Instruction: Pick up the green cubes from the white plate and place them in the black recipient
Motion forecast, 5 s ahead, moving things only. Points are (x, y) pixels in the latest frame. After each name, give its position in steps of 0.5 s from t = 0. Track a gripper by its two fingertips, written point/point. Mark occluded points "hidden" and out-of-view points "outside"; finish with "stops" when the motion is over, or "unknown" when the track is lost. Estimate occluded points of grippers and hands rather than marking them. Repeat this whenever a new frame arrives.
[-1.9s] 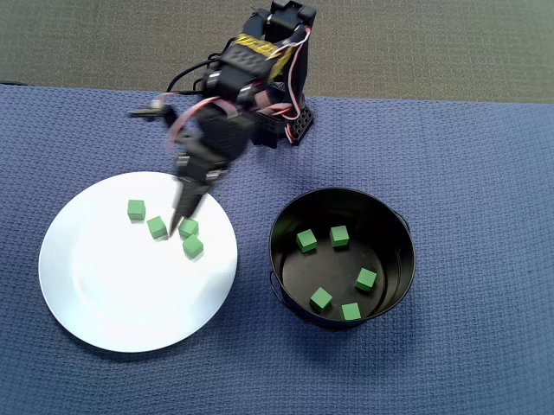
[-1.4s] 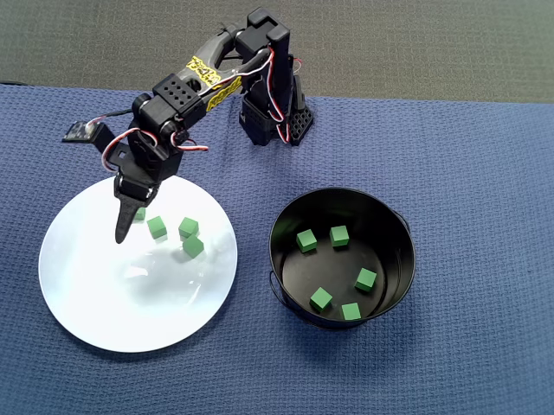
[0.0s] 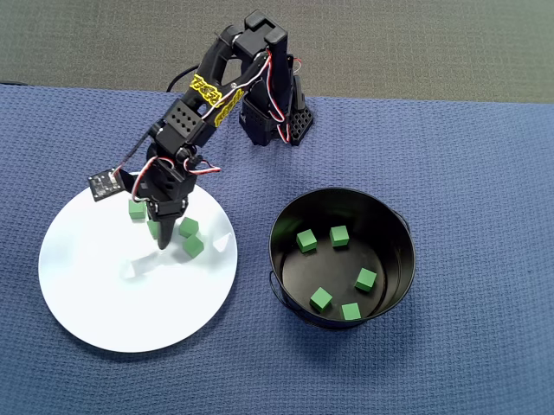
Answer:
green cube: (157, 227) (155, 218) (152, 208) (253, 211) (326, 223) (339, 237) (351, 251) stops
gripper: (150, 228)/(155, 242) (154, 227)/(155, 229) (151, 211)/(151, 214) (258, 212)/(259, 214) (326, 225)/(338, 238) (242, 226)/(248, 244) (161, 221)/(167, 241) (155, 221)/(169, 242) (163, 233)/(175, 251) (176, 240)/(189, 257) (178, 242)/(190, 257)

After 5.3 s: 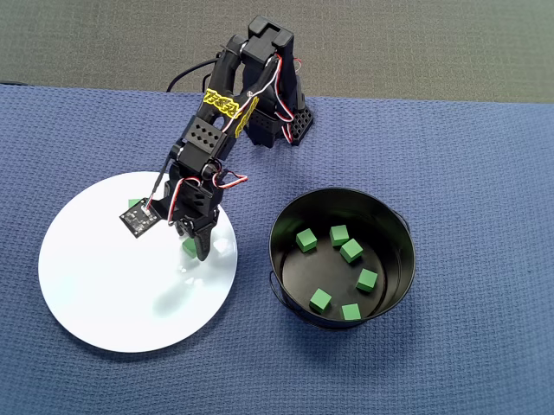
green cube: (192, 246) (187, 239) (194, 225) (248, 210) (335, 259) (346, 284) stops
gripper: (182, 240)/(194, 255) (182, 242)/(184, 244) (179, 225)/(180, 227) (247, 206)/(248, 208) (329, 239)/(337, 249) (287, 224)/(305, 246) (159, 204)/(172, 234) (146, 201)/(159, 229) (163, 208)/(177, 233) (177, 209)/(190, 231) (175, 213)/(186, 230)

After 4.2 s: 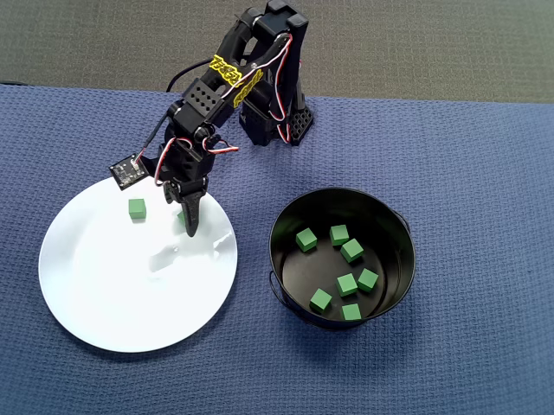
green cube: (346, 284) (346, 284) (346, 284) (346, 284) (346, 284) (346, 284) (348, 288) (352, 294) stops
green cube: (188, 218) (185, 216) (183, 215) (193, 212) (224, 210) (255, 207) (285, 219) (314, 242) (332, 255) stops
gripper: (168, 208)/(183, 232) (178, 211)/(192, 231) (175, 214)/(183, 227) (176, 213)/(177, 216) (174, 203)/(175, 206) (232, 192)/(233, 194) (314, 242)/(315, 244) (305, 232)/(328, 261) (129, 197)/(119, 213) (127, 201)/(115, 221) (138, 203)/(125, 220)

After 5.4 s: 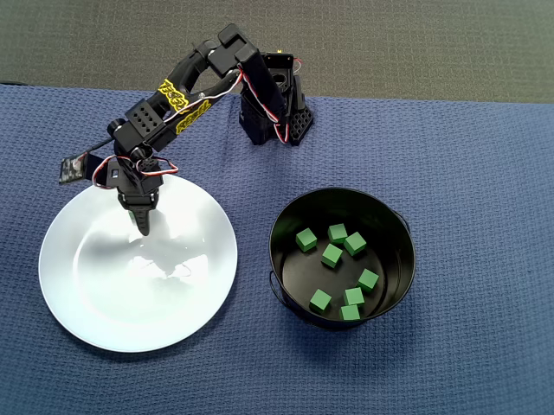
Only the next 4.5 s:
green cube: (137, 208) (136, 212) (135, 212) (136, 211) (138, 208) (158, 193) (247, 195) (317, 229) (332, 263) (341, 283)
gripper: (147, 205)/(146, 226) (143, 209)/(147, 229) (139, 207)/(140, 220) (136, 210)/(136, 225) (135, 210)/(135, 213) (148, 189)/(147, 192) (257, 192)/(257, 194) (322, 232)/(332, 248) (306, 219)/(312, 230) (251, 182)/(251, 182)

